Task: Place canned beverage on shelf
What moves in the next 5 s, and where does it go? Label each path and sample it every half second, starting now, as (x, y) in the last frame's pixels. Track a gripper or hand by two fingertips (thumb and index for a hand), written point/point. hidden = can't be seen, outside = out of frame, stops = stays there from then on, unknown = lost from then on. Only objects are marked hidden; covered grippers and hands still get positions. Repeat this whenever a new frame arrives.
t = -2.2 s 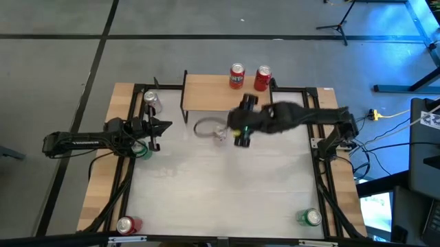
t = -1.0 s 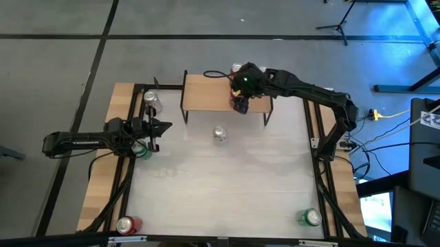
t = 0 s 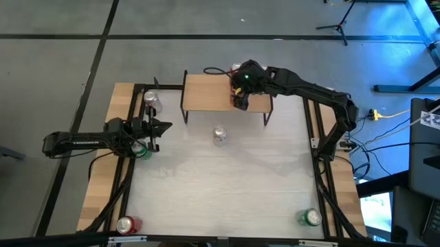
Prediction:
robot's left gripper: (172, 123)/(172, 124) (171, 123)/(171, 123) (178, 124)/(178, 133) (189, 125)/(188, 136) (198, 142)/(196, 153) (191, 173)/(188, 185) (159, 205)/(159, 216) (155, 203)/(155, 215) (154, 199)/(154, 220) (165, 202)/(166, 222) (138, 212)/(141, 232)
robot's right gripper: (232, 95)/(238, 77) (243, 114)/(247, 95) (246, 155)/(245, 135) (243, 162)/(241, 141) (244, 165)/(241, 143) (244, 166)/(241, 144) (251, 194)/(240, 173) (244, 212)/(234, 190) (241, 214)/(231, 192) stops

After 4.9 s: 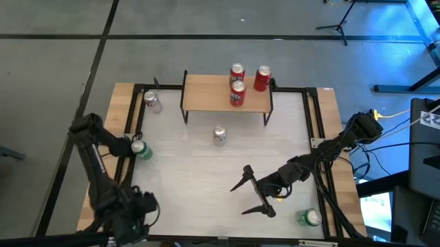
red soda can: hidden (129, 225) (129, 225) (130, 225) (134, 224) (146, 221) (175, 203) hidden hidden hidden hidden
robot's left gripper: (145, 209)/(149, 229) (123, 212)/(129, 232) (122, 213)/(127, 233) (127, 213)/(131, 233) (127, 218)/(131, 232) (143, 216)/(147, 230) (177, 190)/(181, 203) (196, 174)/(201, 186) (202, 169)/(208, 180) (204, 168)/(210, 181) (206, 168)/(211, 182)

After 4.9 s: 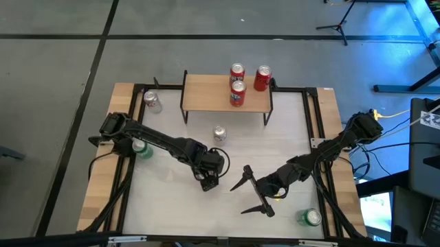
robot's left gripper: (206, 168)/(211, 182) (204, 167)/(209, 182) (185, 166)/(187, 184) (187, 172)/(189, 189) (194, 165)/(195, 180) (201, 177)/(199, 193) (201, 189)/(195, 205) (200, 190)/(194, 206) (194, 188)/(189, 204) stops
robot's right gripper: (240, 212)/(230, 191) (240, 212)/(230, 191) (239, 214)/(229, 193) (224, 207)/(219, 186) (214, 184)/(218, 166) (207, 185)/(212, 167) (210, 184)/(215, 167) (216, 174)/(224, 158) (209, 184)/(215, 165) (200, 181)/(205, 162) (201, 182)/(205, 164)

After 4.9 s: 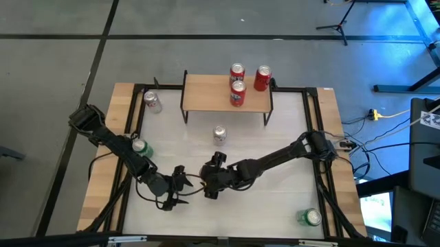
red soda can: hidden (210, 173) (224, 158) (240, 137) (251, 119) (261, 101) (264, 94) stops
robot's left gripper: (193, 187)/(189, 203) (193, 187)/(189, 203) (194, 189)/(189, 205) (199, 179)/(196, 195) (202, 171)/(200, 187) (203, 167)/(202, 182) (206, 157)/(206, 172) (206, 154)/(207, 169) stops
robot's right gripper: (201, 182)/(206, 164) (202, 180)/(205, 166) (216, 167)/(220, 153) (246, 124)/(254, 111) (255, 98)/(264, 87) (257, 93)/(265, 82) (259, 93)/(267, 84) (259, 93)/(267, 83) (258, 92)/(268, 80) (263, 91)/(273, 79) (252, 117)/(258, 102)

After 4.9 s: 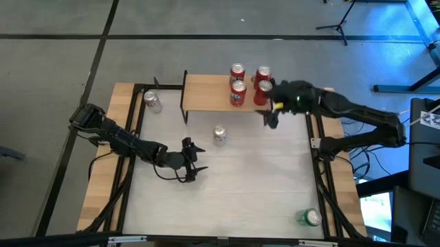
silver soda can: (220, 135) (220, 135) (220, 135) (220, 135) (220, 135) (221, 136) (222, 137) (222, 138) (218, 130) (214, 104) (216, 84)
hand on the right: outside outside outside outside outside outside outside (142, 18)/(139, 22) (206, 29)/(202, 34) (278, 35)/(273, 39) (331, 14)/(327, 19)
robot's left gripper: (206, 151)/(208, 167) (210, 148)/(213, 163) (217, 132)/(221, 147) (218, 124)/(223, 139) (219, 123)/(224, 137) (221, 125)/(226, 139) (223, 129)/(227, 142) (224, 131)/(227, 143) (218, 123)/(221, 136) (215, 91)/(219, 105) (216, 73)/(219, 85)
robot's right gripper: (255, 111)/(262, 96) (243, 140)/(246, 123) (237, 147)/(240, 131) (231, 149)/(234, 134) (229, 150)/(231, 135) (229, 151)/(231, 135) (229, 150)/(231, 135) (229, 152)/(232, 136) (240, 162)/(240, 144) (241, 163)/(241, 145) (240, 157)/(242, 140)

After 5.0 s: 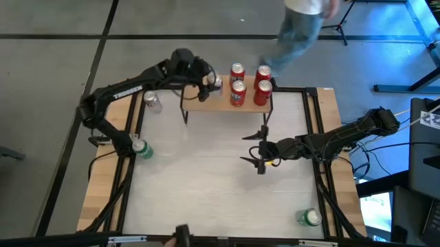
hand on the left: (173, 245)/(175, 239) outside outside outside outside outside (168, 226)/(163, 221) outside outside outside outside
hand on the right: (331, 14)/(327, 19) (380, 12)/(376, 16) outside outside outside outside outside outside outside outside outside
robot's left gripper: (216, 73)/(219, 85) (218, 68)/(221, 79) (220, 69)/(222, 80) (220, 66)/(222, 77) (220, 64)/(223, 78) (216, 58)/(220, 73) (201, 55)/(207, 71) (170, 65)/(179, 79) (153, 77)/(165, 89) (149, 87)/(160, 97) (149, 88)/(161, 98)

